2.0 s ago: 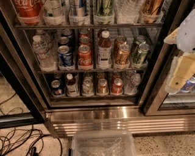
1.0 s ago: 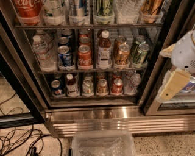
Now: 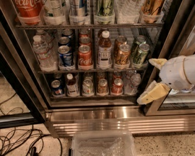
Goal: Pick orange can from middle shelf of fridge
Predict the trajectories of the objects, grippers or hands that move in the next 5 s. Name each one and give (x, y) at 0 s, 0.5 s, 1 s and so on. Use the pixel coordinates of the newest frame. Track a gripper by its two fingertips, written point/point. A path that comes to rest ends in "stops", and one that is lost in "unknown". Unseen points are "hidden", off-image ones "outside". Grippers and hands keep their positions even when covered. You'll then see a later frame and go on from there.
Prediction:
robot gripper with yellow fingers: (138, 102)/(149, 60) (132, 103)/(147, 63) (126, 103)/(144, 65) (120, 100)/(144, 66) (116, 89)/(146, 61) (115, 80)/(150, 57) (116, 75)/(154, 55) (116, 73)/(152, 55) (116, 71)/(147, 56) (116, 69)/(144, 56) (116, 67)/(142, 57)

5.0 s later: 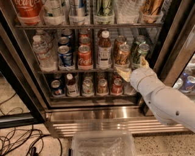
robot gripper with yellow fingers: (116, 67)/(142, 57) (115, 67)/(139, 56) (113, 66)/(136, 56) (112, 65)/(134, 56) (112, 63)/(134, 55) (112, 60)/(134, 52) (112, 58)/(133, 51) (113, 57)/(133, 51) (114, 56)/(132, 51) (114, 56)/(131, 51) (115, 53)/(132, 48)

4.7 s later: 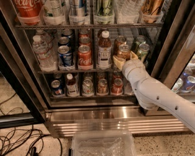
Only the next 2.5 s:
orange can: (123, 55) (124, 51) (126, 48) (123, 57) (114, 65) (108, 68)
orange can: (120, 47) (120, 47) (120, 47) (121, 50) (122, 53) (122, 55)
robot gripper with yellow fingers: (114, 56)/(131, 51) (115, 51)/(132, 47) (116, 47)/(134, 43) (114, 57)/(133, 51) (104, 66)/(122, 58) (98, 69)/(115, 60)

